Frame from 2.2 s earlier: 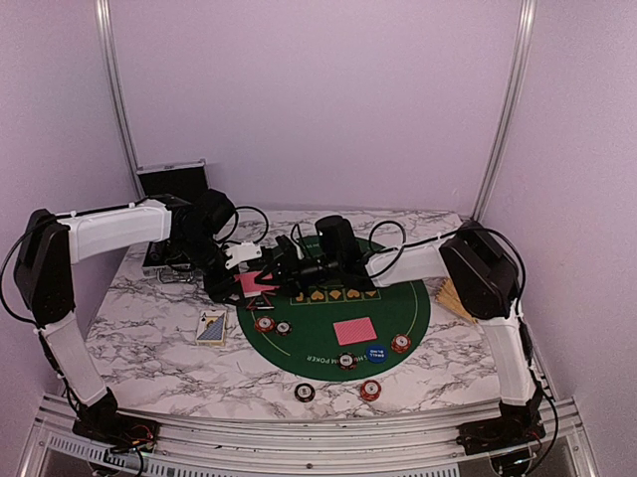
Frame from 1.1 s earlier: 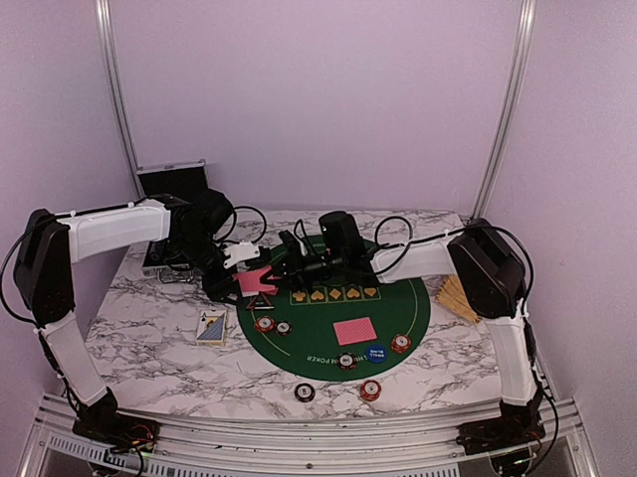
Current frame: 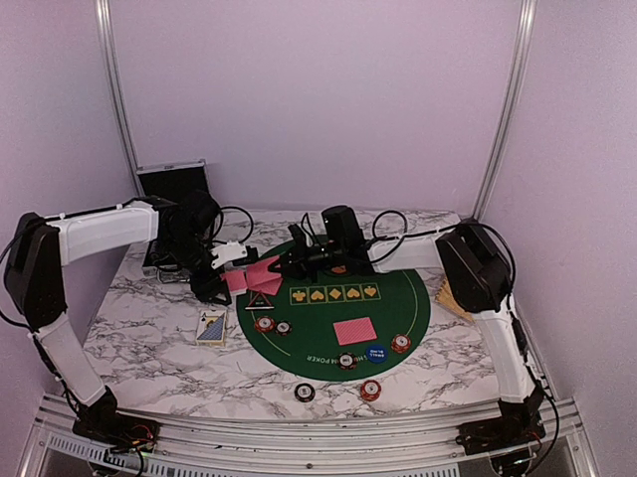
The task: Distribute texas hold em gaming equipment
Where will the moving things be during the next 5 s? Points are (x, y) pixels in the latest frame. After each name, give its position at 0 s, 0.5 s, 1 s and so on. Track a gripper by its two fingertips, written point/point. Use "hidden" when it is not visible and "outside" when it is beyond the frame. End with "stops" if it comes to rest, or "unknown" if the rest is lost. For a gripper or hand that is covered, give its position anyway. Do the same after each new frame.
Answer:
red-backed card deck: (235, 282) (234, 284) (234, 284) (234, 284) (234, 284) (235, 284) (240, 283) (247, 281) (252, 280) stops
red-backed playing card: (264, 272) (262, 279) (263, 278) (267, 279) (271, 281) stops
red-backed playing card: (235, 280) (234, 281) (234, 282) (234, 282) (234, 282) (235, 282) (240, 281) (247, 279) (252, 278) stops
robot's left gripper: (224, 283)/(229, 303) (223, 284)/(228, 304) (223, 284)/(228, 305) (224, 285)/(228, 305) (224, 285)/(229, 305) (225, 285)/(229, 305) (231, 285)/(236, 305) (237, 281)/(241, 302) (244, 279)/(247, 300) stops
robot's right gripper: (271, 270)/(271, 270) (269, 279)/(269, 279) (269, 274)/(273, 279) (268, 267)/(283, 280) (268, 267)/(291, 281) (274, 282)/(298, 294) (254, 274)/(270, 292) (246, 276)/(260, 296) (237, 275)/(250, 295) (240, 283)/(252, 299) (249, 281)/(258, 292)

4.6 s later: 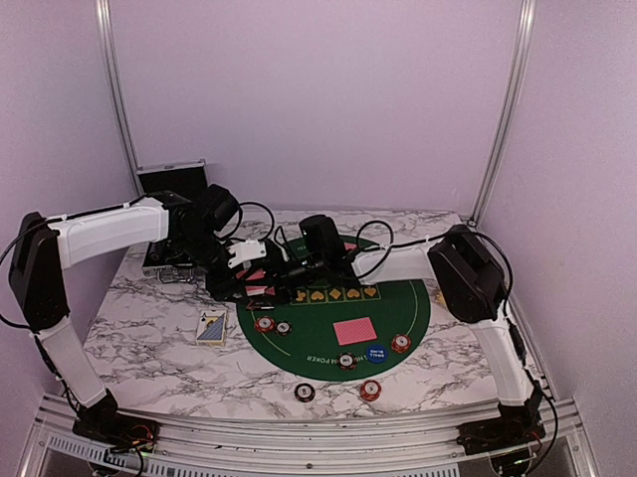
red-backed playing card: (254, 279) (255, 279) (256, 279) (257, 280) (258, 280) (258, 280) (257, 280) (267, 272) (318, 239) (353, 224) (358, 237)
robot's right gripper: (242, 283)/(253, 297) (251, 281)/(260, 291) (261, 282)/(270, 292) (265, 281)/(271, 286) (273, 277)/(274, 278) (272, 276)/(277, 283) (267, 281)/(271, 286) (271, 280)/(271, 280) (321, 253)/(321, 253) (367, 216)/(367, 216) (365, 242)/(365, 242)

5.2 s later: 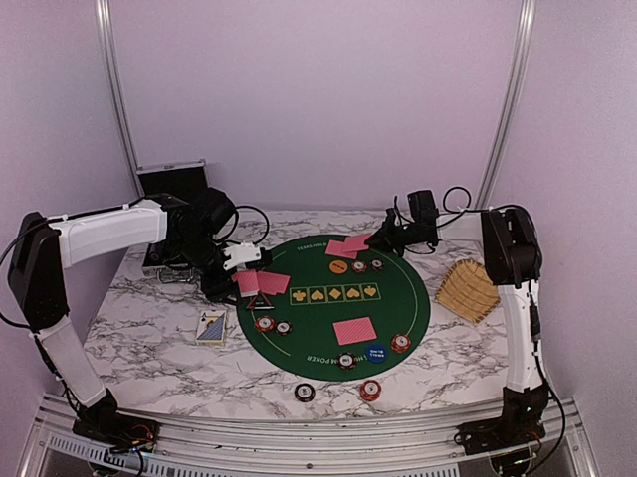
robot's right gripper: (366, 243)/(366, 243) (365, 238)/(372, 245) (362, 230)/(382, 242) (329, 253)/(353, 267) (303, 277)/(323, 292) (267, 281)/(281, 298) (259, 279)/(271, 297) (251, 279)/(261, 298) (243, 278)/(252, 297) (245, 282)/(252, 296) (254, 280)/(261, 292)

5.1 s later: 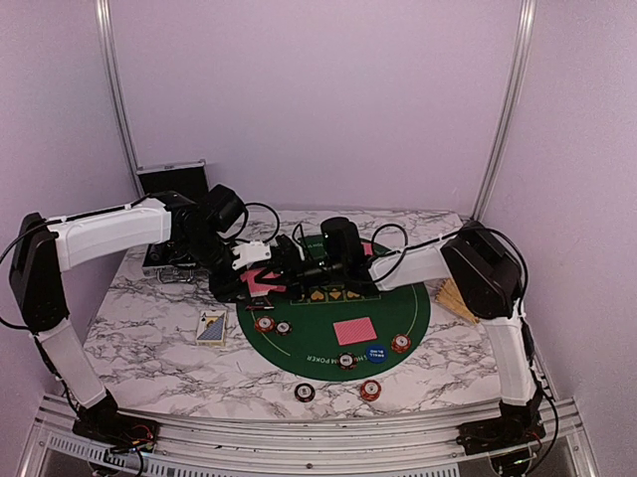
red-backed playing card: (260, 281) (262, 282) (264, 282) (282, 281) (316, 282) (344, 298) (354, 316) (360, 328) stops
robot's right gripper: (258, 280)/(263, 290) (264, 281)/(268, 286) (271, 284)/(273, 286) (281, 287)/(281, 287) (329, 279)/(329, 279) (362, 307)/(362, 307) (373, 323)/(380, 326) (357, 290)/(385, 300) (307, 271)/(329, 288) (277, 274)/(294, 294) (263, 278)/(276, 298)

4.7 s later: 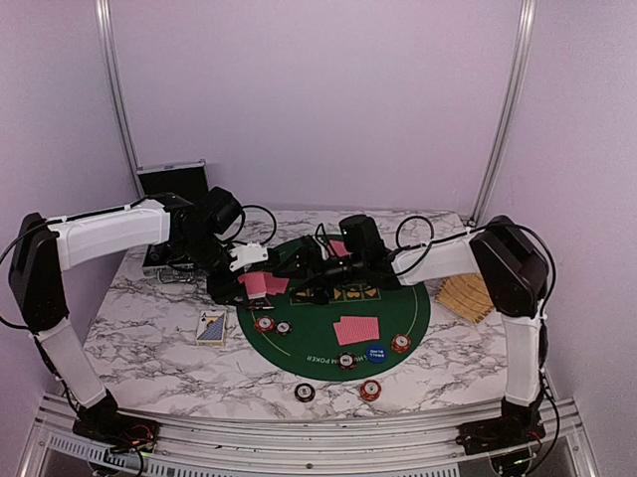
red-backed card deck: (254, 285) (255, 284) (257, 283) (257, 284) (257, 284) (255, 284) (254, 283) (252, 281) (246, 281) (241, 281) (241, 281)
red-backed queen playing card: (254, 282) (255, 282) (257, 281) (257, 281) (260, 281) (263, 281) (277, 284) (296, 270) hidden hidden hidden
robot's left gripper: (244, 283)/(247, 306) (244, 282)/(247, 305) (245, 282)/(249, 304) (245, 282)/(249, 304) (245, 282)/(249, 304) (245, 282)/(248, 305) (244, 282)/(248, 304) (242, 279)/(246, 301) (236, 279)/(240, 302) (230, 279)/(235, 302) (230, 279)/(235, 302)
robot's right gripper: (273, 275)/(289, 296) (258, 279)/(270, 299) (241, 281)/(252, 301) (245, 282)/(252, 298) (255, 280)/(260, 291) (266, 279)/(269, 284) (277, 283)/(277, 284) (296, 263)/(296, 263) (311, 237)/(311, 237) (307, 262)/(307, 262) (303, 282)/(305, 276)

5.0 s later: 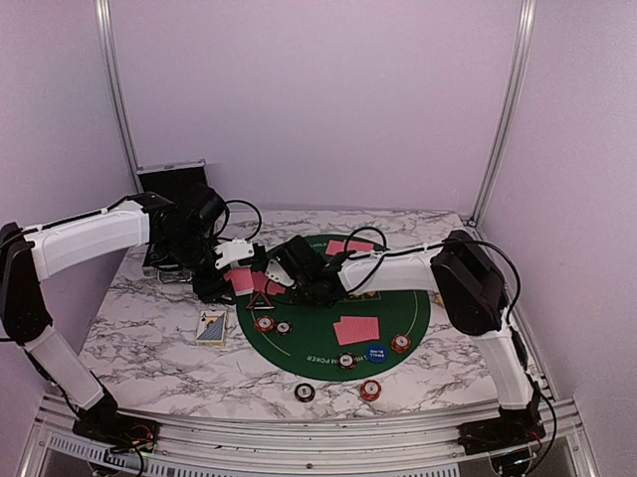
robot's right gripper: (303, 282)/(305, 276) (302, 303)/(308, 287) (303, 290)/(315, 275) (286, 265)/(302, 263) (278, 281)/(294, 285) (267, 273)/(283, 276) (270, 279)/(288, 282) (269, 281)/(288, 285) (260, 278)/(280, 283) (265, 275)/(285, 283) (302, 267)/(322, 277)

